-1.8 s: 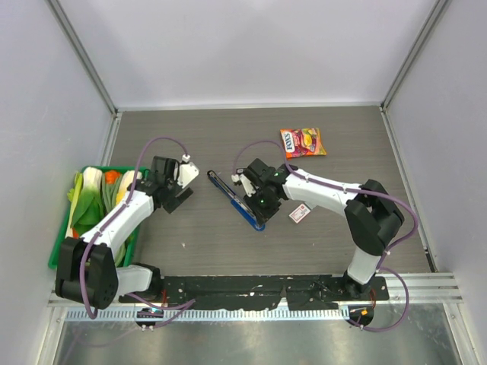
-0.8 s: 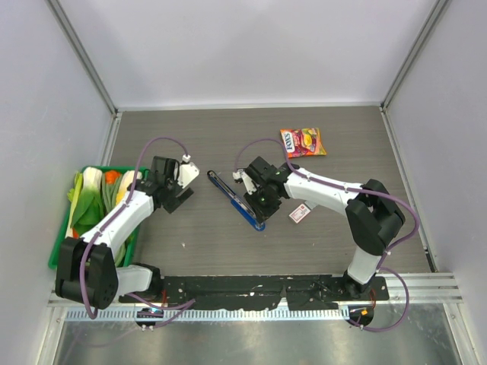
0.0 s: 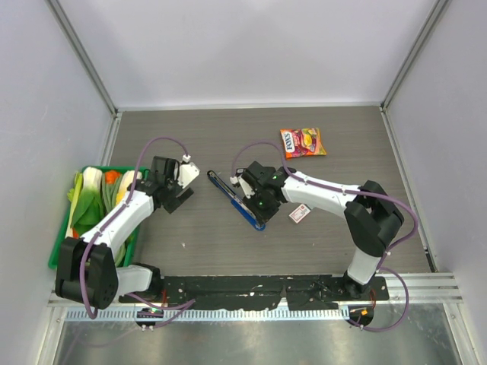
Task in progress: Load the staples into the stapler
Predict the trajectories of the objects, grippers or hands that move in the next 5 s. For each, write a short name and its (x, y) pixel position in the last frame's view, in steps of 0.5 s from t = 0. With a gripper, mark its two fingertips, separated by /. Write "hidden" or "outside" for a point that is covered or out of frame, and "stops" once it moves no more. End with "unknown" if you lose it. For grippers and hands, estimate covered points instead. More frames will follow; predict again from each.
blue stapler: (236, 201) (236, 201) (236, 201) (236, 201) (236, 201) (235, 203) (236, 207) (238, 210) (239, 214) (238, 211) (246, 207)
robot's left gripper: (155, 185)/(172, 202) (156, 186)/(172, 203) (156, 186)/(172, 203) (156, 186)/(173, 204) (162, 188)/(178, 205) (162, 189)/(178, 206) (182, 190)/(191, 213) (203, 188)/(203, 210) (205, 200)/(204, 212) (203, 201)/(202, 206) (240, 187)/(240, 191)

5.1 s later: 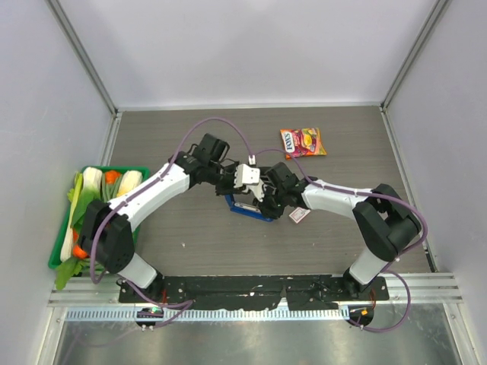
blue stapler: (247, 206) (247, 205) (246, 205) (247, 205) (250, 205) (250, 205) (250, 205) (248, 206) (243, 208) (238, 208) (234, 209)
robot's left gripper: (242, 187)/(242, 193) (230, 150)/(236, 179) (215, 180)/(217, 204) (225, 181)/(226, 196) (230, 188)/(230, 197) (232, 186)/(231, 203) (237, 191)/(236, 198) (237, 193)/(236, 197) (231, 199)/(231, 203) (235, 206)/(235, 211) (232, 206)/(231, 211)
robot's right gripper: (264, 216)/(265, 212) (264, 215)/(265, 212) (264, 215)/(266, 211) (264, 215)/(266, 211) (264, 214)/(266, 211) (264, 214)/(266, 210) (265, 214)/(266, 210) (265, 214)/(266, 210) (270, 222)/(272, 212) (287, 208)/(290, 198) (301, 195)/(306, 186)

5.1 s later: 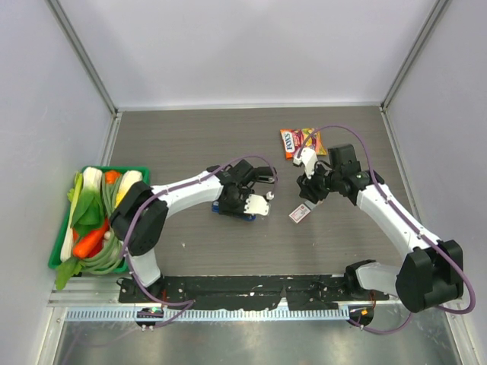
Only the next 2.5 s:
robot's left gripper: (231, 202)/(228, 213) (212, 175)/(215, 202) (153, 151)/(179, 170) (110, 166)/(145, 168) (105, 170)/(140, 167) (104, 173)/(138, 169)
robot's right gripper: (301, 195)/(306, 186) (304, 191)/(315, 177) (326, 168)/(349, 156) (360, 129)/(393, 128) (362, 133)/(394, 135) (360, 133)/(391, 136)

